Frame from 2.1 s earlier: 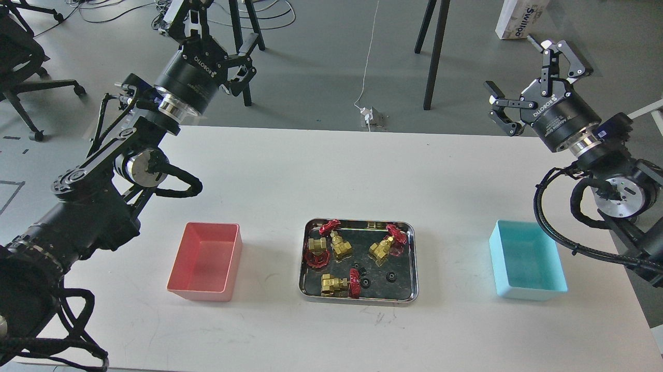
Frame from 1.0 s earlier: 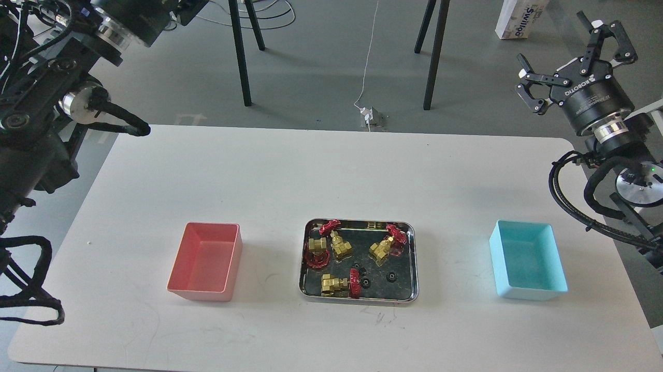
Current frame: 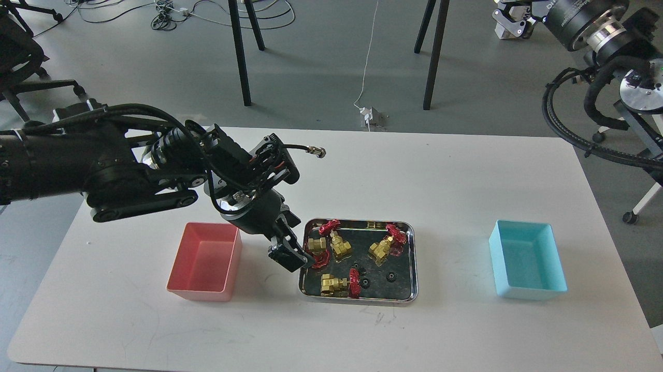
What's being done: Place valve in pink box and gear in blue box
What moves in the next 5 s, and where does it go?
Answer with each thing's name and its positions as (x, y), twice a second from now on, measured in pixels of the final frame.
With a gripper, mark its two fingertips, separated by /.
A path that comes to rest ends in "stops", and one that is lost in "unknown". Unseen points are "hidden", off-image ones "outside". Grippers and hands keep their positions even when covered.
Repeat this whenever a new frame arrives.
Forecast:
brass valve with red handwheel: (317, 252) (317, 252) (317, 252) (317, 252) (317, 252) (317, 252) (317, 252) (318, 252) (321, 247) (303, 222) (258, 197)
robot's left gripper: (305, 267)/(291, 231) (309, 268)/(293, 236) (309, 262)/(292, 232) (312, 263)/(296, 238) (313, 267)/(297, 242) (315, 265)/(302, 247) (318, 264)/(308, 248) (317, 255)/(314, 250) (319, 252)/(316, 248) (310, 230)/(307, 225) (221, 193)/(217, 190)
robot's right gripper: outside outside outside outside/(523, 0) outside/(522, 9) outside/(522, 12) outside/(521, 17) outside/(523, 21) outside/(526, 29) outside outside

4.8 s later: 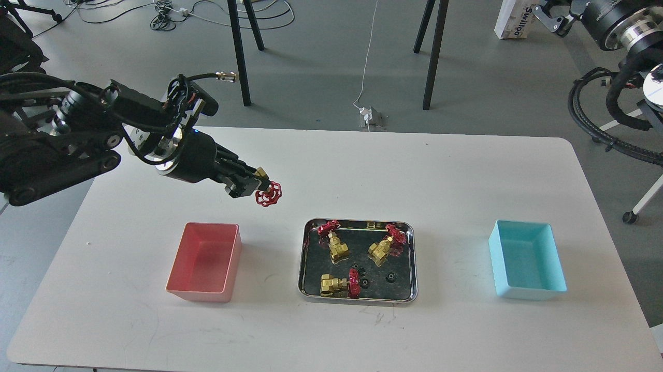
brass valve with red handwheel: (266, 189) (239, 213) (211, 237) (206, 248) (201, 255) stops
robot's left gripper: (258, 190)/(254, 186) (180, 236)/(176, 233) (192, 248)/(187, 244) (204, 254)/(192, 246) (215, 236)/(187, 224) outside (232, 5)/(267, 59) (260, 25)/(288, 77) (258, 31)/(286, 81) (257, 38)/(285, 87) (257, 39)/(284, 89)
robot's right gripper: outside outside outside outside outside (449, 52)/(454, 95) (403, 241)/(435, 235) (379, 255)/(399, 244) (376, 276)/(396, 265) (376, 277)/(393, 265) (381, 280)/(398, 268)

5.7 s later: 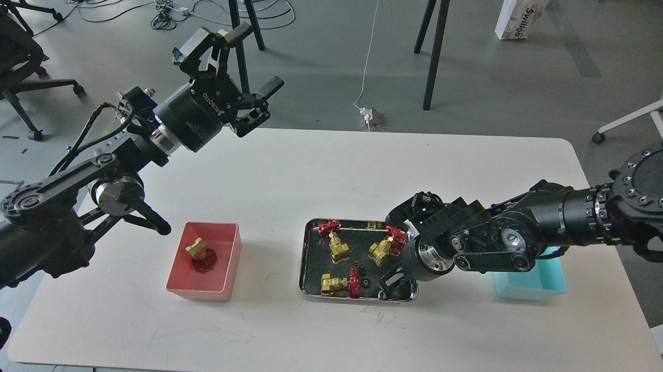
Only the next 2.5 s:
small black gear: hidden hidden (455, 181) (541, 217) (530, 235) (525, 244)
robot's left gripper: (256, 48)/(282, 95) (255, 53)/(281, 100) (261, 53)/(287, 101) (279, 59)/(305, 107) (274, 65)/(299, 110) (233, 20)/(258, 65)
robot's right gripper: (385, 281)/(393, 276) (383, 267)/(387, 264) (478, 166)/(483, 165) (537, 239)/(543, 239) (516, 231)/(555, 237) (545, 33)/(541, 81)

